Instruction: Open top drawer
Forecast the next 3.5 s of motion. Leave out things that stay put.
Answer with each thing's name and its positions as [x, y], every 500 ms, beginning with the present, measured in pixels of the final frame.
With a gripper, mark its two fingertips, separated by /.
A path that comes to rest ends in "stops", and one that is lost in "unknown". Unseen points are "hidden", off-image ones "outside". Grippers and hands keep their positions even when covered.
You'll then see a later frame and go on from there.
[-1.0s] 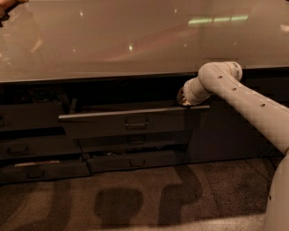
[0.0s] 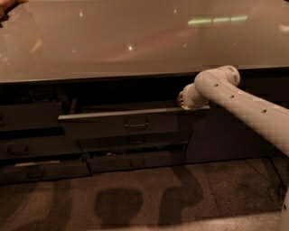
gray drawer with metal handle: [134, 115] [135, 121] [136, 128] [137, 136] [138, 141] [139, 149] [139, 153] [140, 155]
green chip bag: hidden hidden [122, 95] [122, 104] [121, 109] [121, 117] [121, 121] [121, 123]
robot gripper: [185, 110]/[179, 102] [187, 116]/[178, 102] [189, 127]/[174, 94] [194, 140]/[177, 100] [199, 150]/[179, 112] [204, 165]/[184, 123] [206, 173]/[185, 129] [207, 176]/[186, 131]

